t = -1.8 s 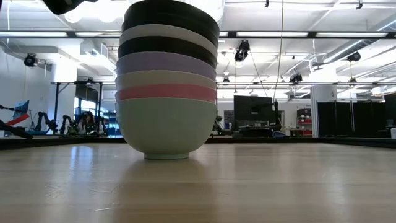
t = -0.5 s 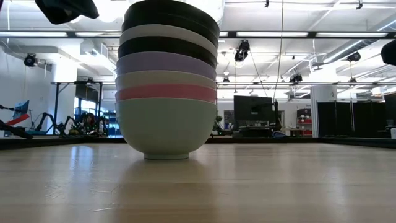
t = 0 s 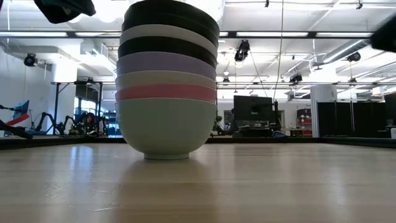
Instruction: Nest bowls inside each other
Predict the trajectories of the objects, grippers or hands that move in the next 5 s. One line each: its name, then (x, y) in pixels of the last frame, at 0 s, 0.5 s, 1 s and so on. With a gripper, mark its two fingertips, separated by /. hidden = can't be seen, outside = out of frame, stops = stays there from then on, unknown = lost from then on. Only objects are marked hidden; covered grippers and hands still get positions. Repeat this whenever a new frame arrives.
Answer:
blue-gray bowl: hidden hidden hidden hidden (174, 15) (172, 26) stops

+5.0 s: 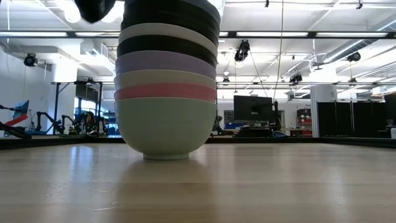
left gripper: outside outside (134, 2)/(131, 0) (134, 6)/(132, 4) (136, 13)/(134, 10) outside outside outside outside outside (89, 33)/(88, 31)
right gripper: outside outside outside (204, 14)/(207, 7) (200, 7)/(203, 3) outside outside outside outside (315, 7)/(325, 3) (306, 28)/(309, 19)

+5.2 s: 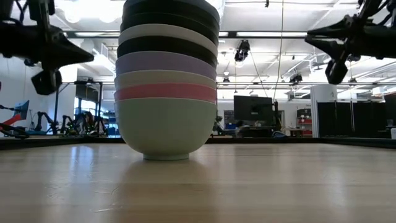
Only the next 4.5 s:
left gripper: (94, 59)/(93, 56) (94, 63)/(94, 60) (96, 68)/(95, 65) (97, 74)/(97, 71) stops
right gripper: (304, 40)/(307, 33) (306, 58)/(308, 54) (307, 70)/(308, 67) stops

